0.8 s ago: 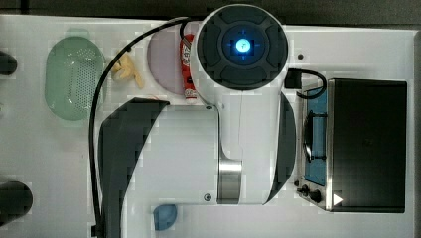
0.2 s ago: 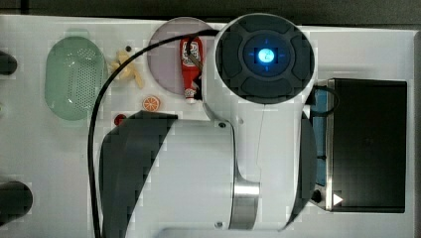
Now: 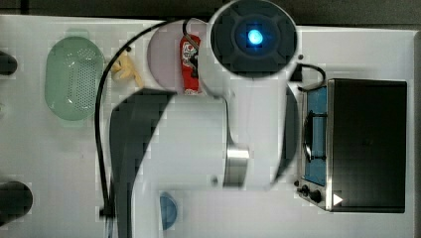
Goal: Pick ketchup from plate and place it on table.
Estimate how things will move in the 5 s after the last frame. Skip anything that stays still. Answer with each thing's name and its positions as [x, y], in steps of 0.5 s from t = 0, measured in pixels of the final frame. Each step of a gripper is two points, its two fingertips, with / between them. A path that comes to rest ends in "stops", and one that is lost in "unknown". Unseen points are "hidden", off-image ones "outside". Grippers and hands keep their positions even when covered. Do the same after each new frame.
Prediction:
red ketchup bottle: [191, 67] [191, 67] [191, 67] [191, 67] [191, 67] hidden hidden hidden hidden [228, 92] hidden
gripper: [237, 104]/[205, 74] [221, 95]/[191, 79] [218, 83]/[189, 75] [214, 65]/[186, 61] [205, 66]/[179, 63] [201, 70]/[180, 68] [198, 67]/[181, 65] [207, 62]/[186, 60] [213, 45]/[189, 39] [241, 90]/[217, 82] [237, 140]/[217, 132]

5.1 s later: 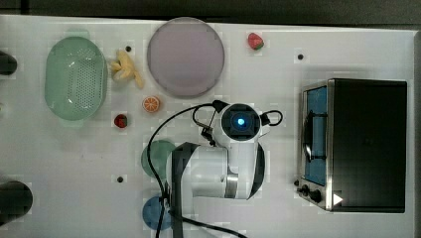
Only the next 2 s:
gripper: [235, 146]/[216, 139] [238, 149]/[212, 139] [238, 146]/[211, 134] [258, 122]/[225, 90] [259, 150]/[225, 111]

